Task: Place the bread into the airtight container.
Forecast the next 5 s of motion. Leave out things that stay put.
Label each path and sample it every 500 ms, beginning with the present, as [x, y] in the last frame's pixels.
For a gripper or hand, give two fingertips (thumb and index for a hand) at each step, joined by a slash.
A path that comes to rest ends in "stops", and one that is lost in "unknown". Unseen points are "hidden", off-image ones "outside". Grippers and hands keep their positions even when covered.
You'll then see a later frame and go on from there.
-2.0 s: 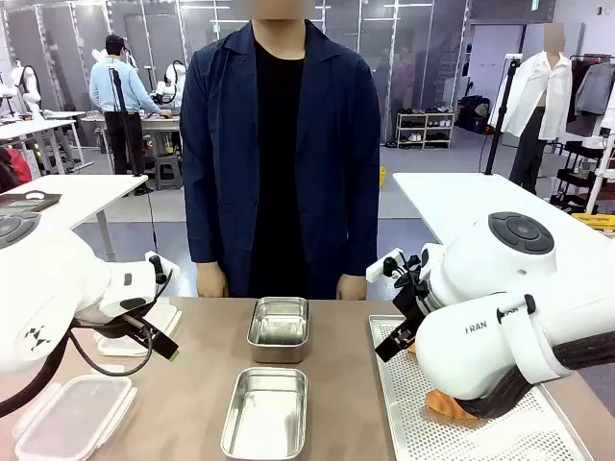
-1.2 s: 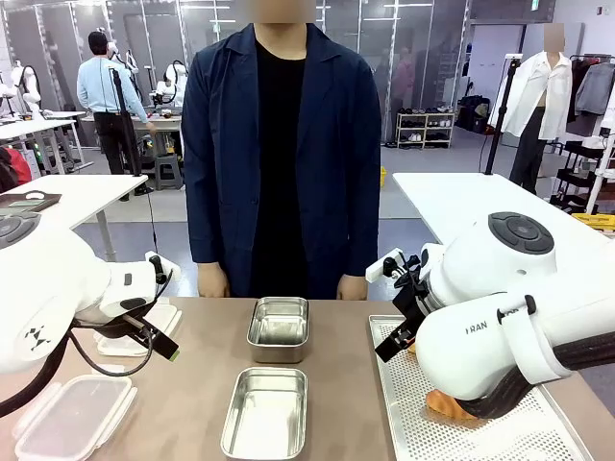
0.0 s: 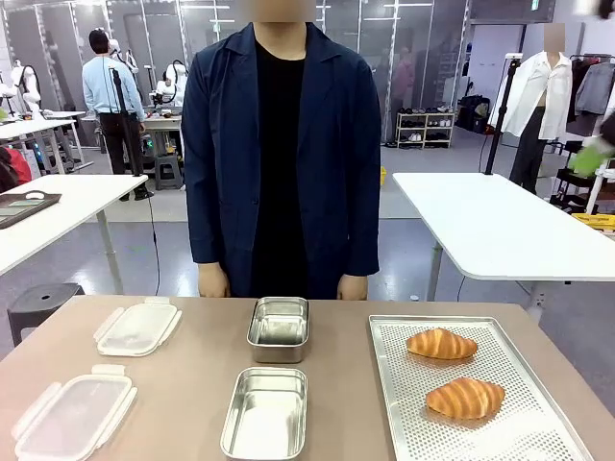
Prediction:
robot's left gripper: [13, 133]/outside outside outside stops
robot's right gripper: [604, 156]/[576, 169] outside outside outside outside [561, 254]/[601, 300] [508, 319]/[528, 363] [479, 342]/[496, 385] [469, 362]/[485, 403] [460, 371]/[475, 412] [457, 379]/[472, 420]

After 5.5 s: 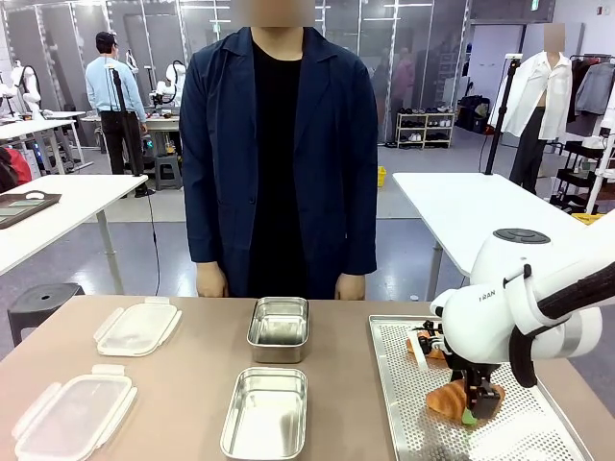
plump croissant: [465, 398] [466, 394] [460, 367] [408, 347] [337, 350] [316, 351] [295, 351] [291, 351] [286, 363] [274, 384] [270, 399]
robot's right gripper: [457, 392]/[467, 419] [458, 395]/[465, 413] [459, 363]/[466, 378] [411, 337]/[412, 353] [305, 348]/[300, 365] [278, 347]/[271, 364] [279, 348]/[272, 364] [294, 339]/[282, 351] [284, 358]/[264, 362] [278, 381]/[257, 379] [274, 401]/[254, 398]

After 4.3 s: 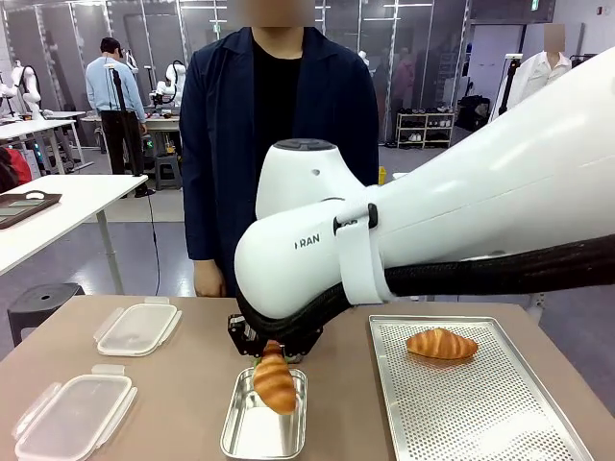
plump croissant: [275, 378] [272, 393] [268, 408] [269, 418] [276, 421] stops
large translucent lid: [76, 416] [76, 416] [76, 416] [76, 416] [76, 416] [76, 416] [76, 416] [76, 416] [76, 416] [76, 416] [104, 407]
hand on the left: [225, 294]/[219, 303] [226, 294]/[220, 303] [227, 293]/[221, 303] [228, 293]/[221, 303] [228, 294]/[222, 303] [229, 294]/[222, 303] [229, 294]/[222, 303] [230, 294]/[223, 303] [241, 280]/[240, 289] [183, 333]/[169, 340] [134, 358]/[106, 369]
hand on the right: outside outside outside outside outside outside outside outside [321, 274]/[318, 287] [296, 287]/[293, 306] [291, 334]/[285, 358]
robot's right gripper: [279, 371]/[258, 371] [275, 392]/[256, 389] [285, 409]/[251, 404] [287, 405]/[244, 398] [295, 403]/[244, 396] [295, 402]/[244, 395] [295, 402]/[244, 395] [306, 360]/[253, 353] [403, 263]/[345, 258] [567, 154]/[496, 157] outside

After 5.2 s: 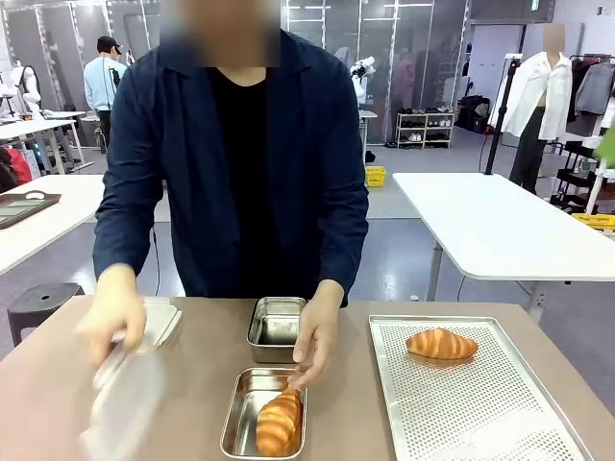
large translucent lid: [123, 401] [170, 405] [218, 409] [265, 413] stops
hand on the left: [130, 350]/[99, 363] [168, 375]/[139, 396] [207, 400]/[180, 428] [246, 425]/[220, 459] [270, 437]/[265, 459] [234, 376]/[223, 393] [188, 282]/[179, 289] [217, 281]/[213, 289] [233, 289]/[229, 297] [241, 290]/[236, 298] [264, 288]/[260, 296]
hand on the right: [298, 359]/[290, 385] [297, 377]/[298, 410] [295, 396]/[305, 435] [294, 414]/[312, 459] [263, 351]/[265, 406] [330, 325]/[326, 360] [395, 269]/[393, 279] [349, 258]/[352, 266] [340, 285]/[346, 295] [334, 296]/[342, 302] [374, 290]/[376, 298]
robot's right gripper: outside/[601, 166] [566, 285]/[532, 299] [527, 302]/[496, 313] [534, 285]/[514, 295] outside outside outside outside outside [508, 280]/[546, 311] [487, 286]/[518, 318]

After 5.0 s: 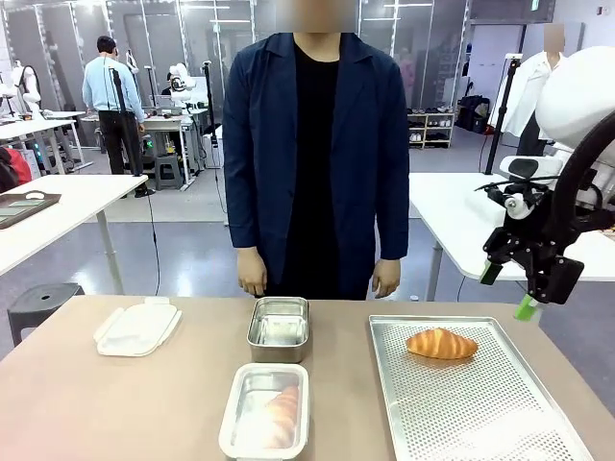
slender croissant: [441, 344] [441, 344] [441, 344] [441, 344] [441, 344] [441, 344] [441, 344] [440, 342] [446, 315] [442, 293] [380, 278]
hand on the left: [264, 288]/[260, 296] [260, 288]/[255, 297] [241, 288]/[237, 296] [236, 289]/[232, 297] [234, 287]/[230, 295] [236, 286]/[233, 294] [238, 287]/[234, 296] [238, 289]/[234, 297] [239, 291]/[235, 298] [235, 291]/[232, 299] [234, 291]/[229, 298]
hand on the right: [374, 290]/[376, 298] [359, 298]/[365, 303] [345, 297]/[351, 303] [339, 297]/[345, 303] [336, 296]/[343, 303] stops
robot's right gripper: [487, 286]/[518, 318] [485, 289]/[519, 320] [460, 293]/[477, 322] [447, 300]/[458, 325] [440, 316]/[448, 340] [437, 323]/[444, 348] [438, 332]/[444, 355] [438, 340]/[441, 355] [441, 320]/[444, 334] [441, 293]/[442, 305] [379, 276]/[379, 289]

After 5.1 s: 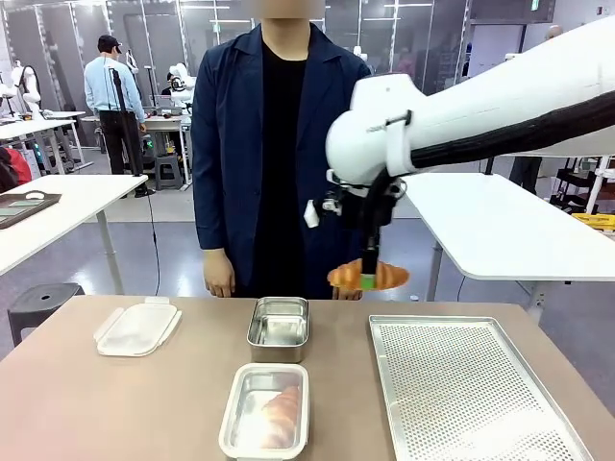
slender croissant: [367, 275] [316, 278] [302, 279] [300, 281] [294, 282] [290, 284] [286, 288] [282, 291] [274, 312] [275, 317] [289, 325]
hand on the left: [234, 291]/[229, 298] [231, 289]/[227, 297] [229, 290]/[225, 298] [228, 292]/[224, 299] [230, 293]/[225, 301] [232, 294]/[228, 301] [235, 293]/[231, 300] [238, 293]/[234, 300] [243, 293]/[238, 300] [248, 293]/[242, 300] [254, 293]/[248, 300]
hand on the right: [333, 298]/[339, 304] [328, 297]/[333, 303] [325, 297]/[331, 303] [327, 297]/[333, 304] [331, 298]/[337, 305] [334, 298]/[340, 305] [336, 297]/[342, 305] [338, 297]/[344, 304] [342, 297]/[349, 303] [353, 296]/[360, 302] [359, 296]/[365, 303]
robot's right gripper: [366, 274]/[365, 287] [315, 280]/[312, 292] [305, 278]/[301, 291] [306, 279]/[302, 292] [303, 281]/[298, 294] [291, 282]/[278, 293] [290, 286]/[271, 293] [291, 293]/[270, 294] [285, 316]/[261, 314] [288, 315]/[253, 312] [292, 314]/[254, 312]

